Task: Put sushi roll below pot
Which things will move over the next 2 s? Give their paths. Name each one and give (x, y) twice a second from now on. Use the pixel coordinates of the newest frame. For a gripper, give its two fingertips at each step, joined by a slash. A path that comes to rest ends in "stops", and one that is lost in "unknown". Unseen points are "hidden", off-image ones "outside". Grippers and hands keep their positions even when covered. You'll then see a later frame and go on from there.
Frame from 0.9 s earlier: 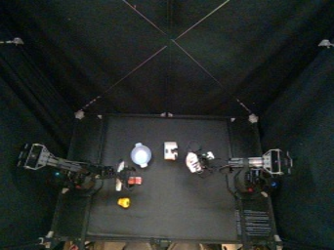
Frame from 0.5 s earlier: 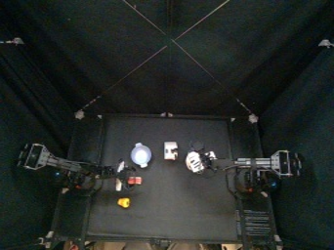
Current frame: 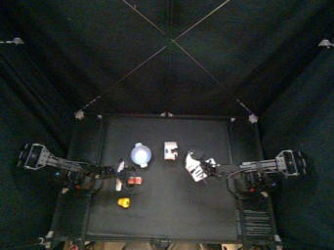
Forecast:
white slotted spatula: (202, 170) (202, 178) (205, 186) (203, 189) (202, 192)
sushi roll: (190, 168) (191, 175) (195, 180) (195, 182) (195, 184)
robot's right gripper: (190, 171)/(196, 166) (190, 180)/(197, 177) (193, 186)/(201, 185) (189, 192)/(198, 191) (190, 192)/(198, 192)

